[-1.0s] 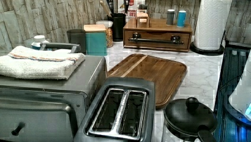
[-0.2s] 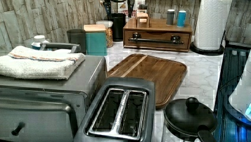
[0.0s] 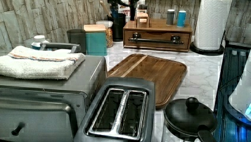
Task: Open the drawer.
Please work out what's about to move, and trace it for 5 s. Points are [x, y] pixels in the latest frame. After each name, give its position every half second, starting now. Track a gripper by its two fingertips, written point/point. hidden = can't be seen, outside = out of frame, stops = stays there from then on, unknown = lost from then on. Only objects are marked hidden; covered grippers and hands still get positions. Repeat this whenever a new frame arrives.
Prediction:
wooden drawer with metal handle: [157, 39] [157, 39] [157, 39] [157, 39] [157, 39] [157, 39] [157, 39] [157, 40] [157, 41] [156, 44] [156, 47]
robot gripper: [117, 23]/[133, 21] [125, 31]/[133, 27] [139, 38]/[143, 31] [152, 39]/[155, 32] [155, 42]/[158, 34] [154, 48]/[157, 39] [151, 53]/[155, 43] [151, 54]/[155, 44] [152, 55]/[156, 45] [150, 62]/[154, 51] [147, 67]/[151, 56]

